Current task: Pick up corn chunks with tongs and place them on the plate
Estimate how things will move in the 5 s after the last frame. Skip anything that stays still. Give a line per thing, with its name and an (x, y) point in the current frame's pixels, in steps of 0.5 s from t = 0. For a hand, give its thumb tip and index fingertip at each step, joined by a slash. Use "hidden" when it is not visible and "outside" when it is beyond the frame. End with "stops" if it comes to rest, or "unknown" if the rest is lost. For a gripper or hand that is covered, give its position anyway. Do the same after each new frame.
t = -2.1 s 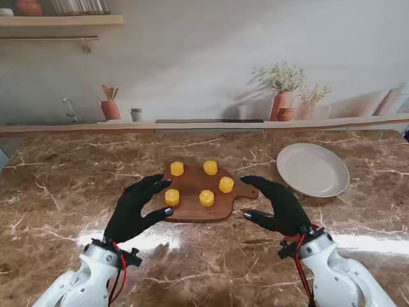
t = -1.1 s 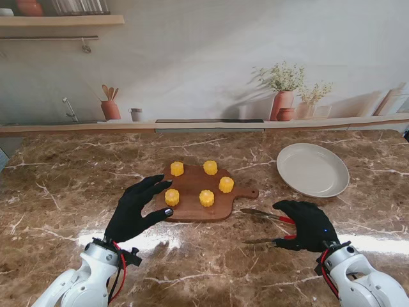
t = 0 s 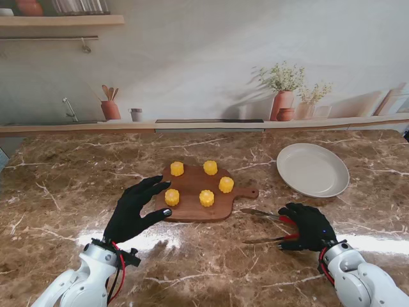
metal tongs with red handles: (280, 227) (280, 223) (278, 217) (275, 210) (271, 206) (267, 199) (260, 192) (256, 191) (252, 190) (257, 188) (281, 179)
yellow corn chunk: (226, 185) (226, 185) (226, 185) (226, 185) (226, 185) (226, 185) (226, 185) (226, 185) (227, 184) (232, 180) (258, 168)
right black-gloved robot hand: (279, 246)/(280, 212) (278, 237)/(279, 209) (275, 230)/(279, 206) (271, 224)/(279, 201) (270, 220)/(278, 197) (267, 213)/(275, 191) (261, 205)/(268, 183) (258, 204)/(263, 181) (256, 202)/(258, 182) (260, 200)/(264, 181) (282, 191)/(290, 174)

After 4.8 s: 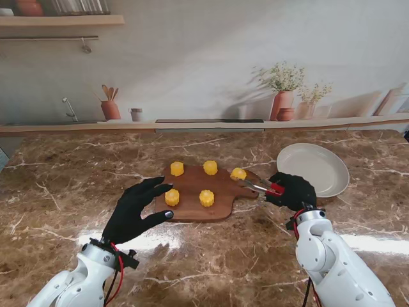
metal tongs with red handles: (263, 185) (306, 172) (318, 174) (299, 176) (256, 201) (242, 204) (233, 202) (249, 194) (293, 170) (332, 164) (335, 171)
yellow corn chunk: (238, 175) (285, 160) (298, 167) (302, 169) stops
yellow corn chunk: (206, 198) (206, 198) (206, 198) (206, 198) (206, 198) (206, 198) (207, 196) (224, 184) (272, 157) (316, 152) (315, 164)
right black-gloved robot hand: (265, 198)/(270, 179) (305, 184)/(317, 167) (318, 185)/(330, 169) (301, 189)/(310, 169) (258, 215)/(261, 191) (247, 218)/(248, 194) (240, 217)/(240, 195) (254, 207)/(258, 187) (295, 184)/(305, 164) (331, 178)/(345, 162) (333, 184)/(348, 169)

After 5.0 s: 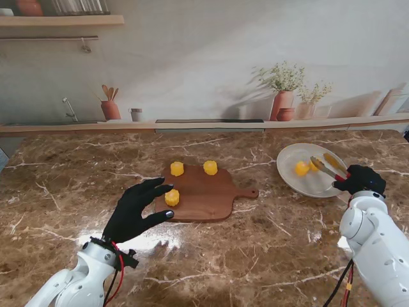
metal tongs with red handles: (335, 171) (286, 171) (250, 173) (241, 176) (236, 174) (233, 173) (243, 169) (277, 164) (309, 159) (281, 164) (247, 176)
yellow corn chunk: (210, 168) (210, 168) (210, 168) (210, 168) (210, 168) (211, 166) (222, 158) (258, 154) (293, 149) (296, 155) (297, 157)
right black-gloved robot hand: (333, 184)/(348, 169) (289, 185)/(297, 167) (253, 188)/(259, 167) (246, 192)/(251, 169) (241, 191)/(246, 168) (238, 187)/(241, 168) (248, 183)/(253, 163) (280, 179)/(288, 161) (310, 175)/(321, 158) (285, 180)/(293, 159) (252, 192)/(258, 169)

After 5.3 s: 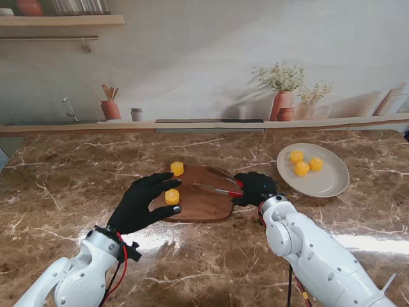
metal tongs with red handles: (226, 185) (210, 195) (200, 199) (203, 199) (234, 187) (286, 173) (317, 175) (295, 178) (247, 177) (217, 180) (208, 177)
yellow corn chunk: (172, 198) (172, 198) (174, 194) (180, 191) (214, 176) (269, 160) (304, 169) (313, 180) (315, 184) stops
left black-gloved robot hand: (180, 209)/(180, 182) (178, 208)/(179, 182) (176, 209)/(176, 182) (172, 211)/(172, 184) (172, 210)/(172, 184) (172, 209)/(172, 184) (172, 210)/(171, 185) (173, 210)/(172, 185) (175, 209)/(175, 184) (176, 207)/(177, 182) (177, 205)/(179, 180)
right black-gloved robot hand: (232, 201)/(235, 177) (217, 212)/(219, 186) (207, 215)/(210, 191) (210, 213)/(213, 192) (239, 201)/(246, 182) (288, 189)/(299, 171) (319, 192)/(333, 174) (298, 194)/(310, 175) (252, 193)/(259, 171) (224, 195)/(229, 173) (212, 192)/(219, 169)

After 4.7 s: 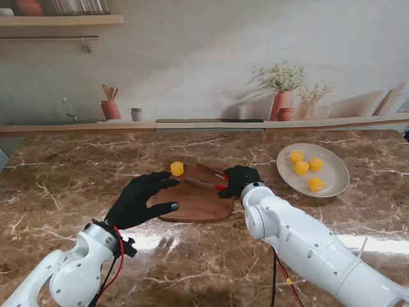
metal tongs with red handles: (213, 178) (203, 175) (199, 174) (197, 173) (210, 175) (238, 170) (278, 162) (296, 164) (299, 165) (268, 187) (232, 232)
yellow corn chunk: (177, 169) (177, 169) (177, 169) (179, 167) (191, 169) (219, 162) (262, 154) (282, 159) (287, 164) stops
left black-gloved robot hand: (177, 206)/(178, 181) (178, 204)/(179, 180) (176, 206)/(177, 181) (175, 208)/(176, 183) (175, 208)/(175, 182) (175, 208)/(174, 183) (174, 209)/(173, 184) (172, 211)/(172, 185) (171, 211)/(170, 186) (171, 211)/(170, 186) (167, 213)/(167, 187)
right black-gloved robot hand: (219, 194)/(225, 171) (207, 190)/(215, 167) (202, 189)/(209, 166) (199, 185)/(205, 166) (214, 187)/(219, 168) (242, 184)/(248, 164) (281, 176)/(289, 157) (298, 178)/(310, 159) (299, 180)/(313, 162) (269, 202)/(279, 183) (238, 248)/(242, 222)

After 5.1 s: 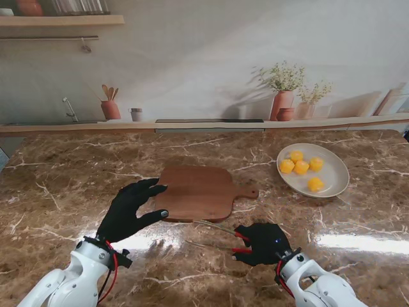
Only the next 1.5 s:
metal tongs with red handles: (226, 240) (231, 250) (233, 253) (233, 253)
right black-gloved robot hand: (233, 257)/(236, 230) (238, 267)/(237, 235) (242, 255)/(240, 219) (242, 211)/(240, 172)

